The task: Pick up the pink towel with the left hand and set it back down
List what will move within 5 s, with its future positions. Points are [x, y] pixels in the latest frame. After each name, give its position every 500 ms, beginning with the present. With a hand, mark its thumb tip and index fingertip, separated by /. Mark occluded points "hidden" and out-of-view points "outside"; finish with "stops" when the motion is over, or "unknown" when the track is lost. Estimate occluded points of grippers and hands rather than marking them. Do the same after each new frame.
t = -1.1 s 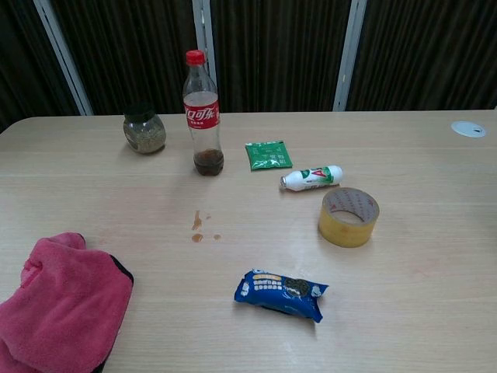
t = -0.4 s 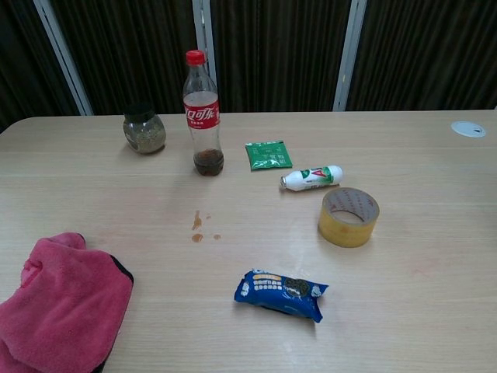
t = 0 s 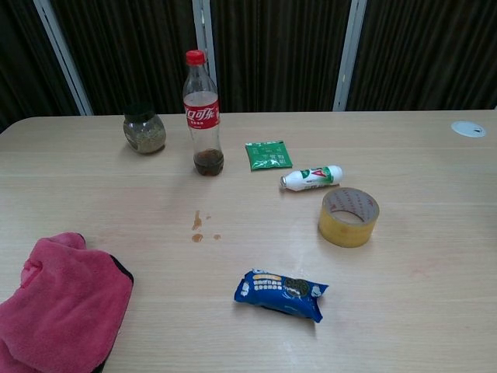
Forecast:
pink towel: [62, 312] [62, 312] [62, 312] [64, 312] [109, 261] [166, 207] [202, 226] [171, 219] [126, 213] [175, 220] [229, 225]
left robot hand: outside [0, 303]/[7, 213] [2, 330]/[68, 232] [39, 303]/[61, 266] [94, 249]/[105, 215] [155, 198]/[163, 166] [196, 220]/[201, 193] [164, 214]/[167, 191] [120, 207]/[123, 184] [176, 213]/[181, 186] [228, 216]/[230, 189]

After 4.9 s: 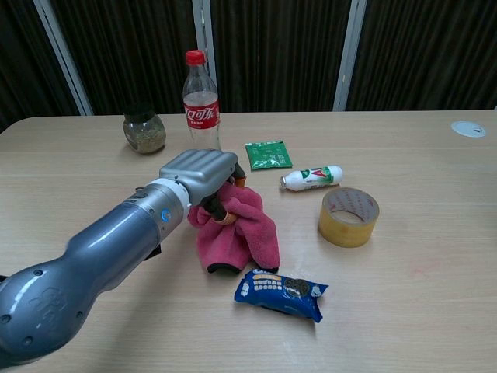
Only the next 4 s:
pink towel: [236, 227] [203, 219] [115, 186] [65, 166] [67, 185] [90, 209] [99, 219] stops
left robot hand: [237, 218]/[239, 190] [195, 211]/[196, 187] [106, 175]/[106, 150] [49, 156]/[56, 128] [53, 175]/[62, 146] [56, 197]/[77, 154] [48, 198]/[74, 148] outside outside

